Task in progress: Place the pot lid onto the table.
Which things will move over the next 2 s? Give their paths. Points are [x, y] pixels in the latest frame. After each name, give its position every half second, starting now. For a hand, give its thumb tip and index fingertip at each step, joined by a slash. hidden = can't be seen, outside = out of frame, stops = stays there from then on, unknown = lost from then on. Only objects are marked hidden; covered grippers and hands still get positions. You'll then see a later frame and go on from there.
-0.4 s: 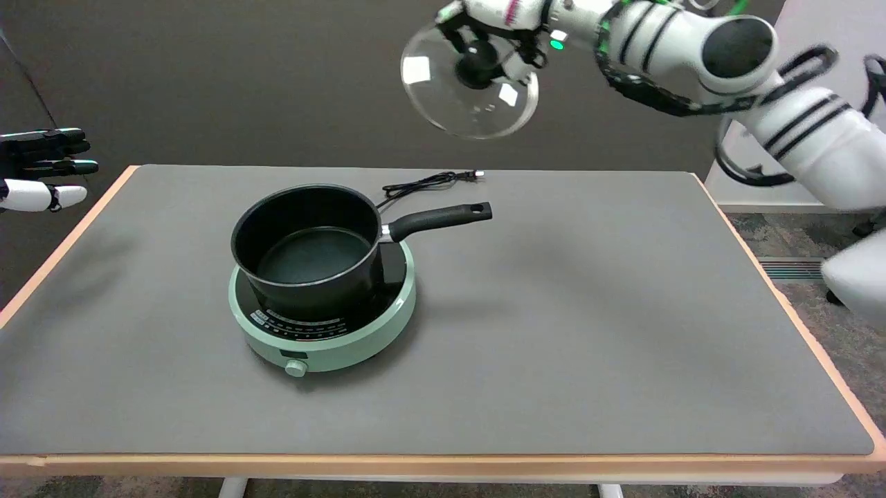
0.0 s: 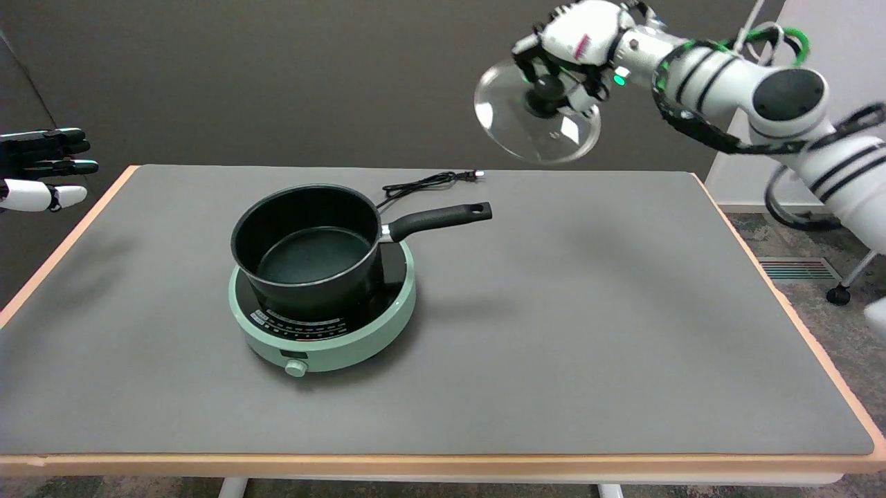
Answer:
glass pot lid with black knob: [537, 112] [583, 227] [585, 234] stops
right robot hand: [563, 101]/[534, 82] [615, 152]/[584, 133] [622, 190]/[595, 172] [626, 210]/[601, 191] [627, 206]/[601, 185]

